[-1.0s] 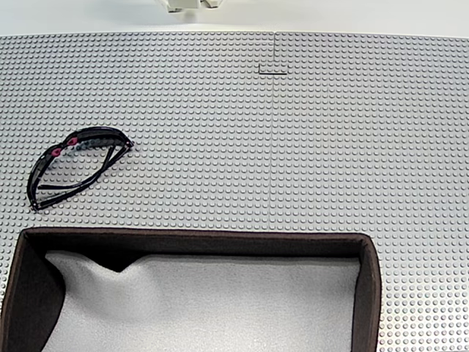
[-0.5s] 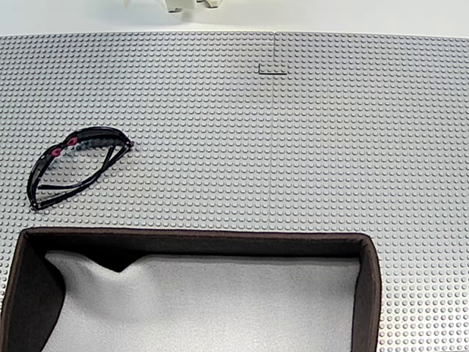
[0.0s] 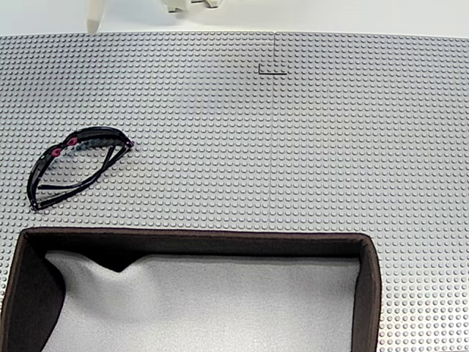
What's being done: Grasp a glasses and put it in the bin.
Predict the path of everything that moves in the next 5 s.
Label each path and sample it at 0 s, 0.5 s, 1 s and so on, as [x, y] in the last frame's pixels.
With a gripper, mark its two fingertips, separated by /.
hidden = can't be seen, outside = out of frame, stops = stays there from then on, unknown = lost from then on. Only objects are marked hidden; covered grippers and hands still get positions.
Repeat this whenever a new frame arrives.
black sunglasses with pink accents: [76, 166] [76, 166] [76, 166] [72, 158] [62, 164] [30, 137] [69, 167] [123, 233] [152, 288] [182, 342] [182, 342]
white robot gripper: [92, 32]/[95, 27] [85, 81]/[91, 67] [74, 132]/[83, 109] [80, 135]/[84, 125] [69, 142]/[74, 139] [42, 106]/[49, 107] [73, 135]/[80, 135] [98, 172]/[105, 168] [91, 172]/[98, 164] [84, 172]/[92, 161] outside

